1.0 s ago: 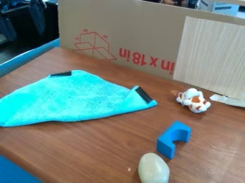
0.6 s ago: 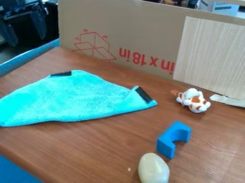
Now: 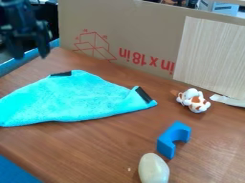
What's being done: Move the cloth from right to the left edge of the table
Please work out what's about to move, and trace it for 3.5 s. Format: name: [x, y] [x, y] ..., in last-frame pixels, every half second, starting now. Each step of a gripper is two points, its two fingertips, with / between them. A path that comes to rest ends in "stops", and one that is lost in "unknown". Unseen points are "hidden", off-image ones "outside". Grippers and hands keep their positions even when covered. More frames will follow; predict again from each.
turquoise cloth: [73, 99] [73, 99] [73, 99] [73, 98] [75, 93] [74, 83] [72, 75] [71, 72]
black robot gripper: [18, 58]/[44, 57] [33, 69]/[48, 74] [47, 87]/[53, 94] [54, 99]/[60, 108] [56, 94]/[65, 104] [56, 82]/[68, 92] [56, 75]/[68, 83] [56, 72]/[68, 81]

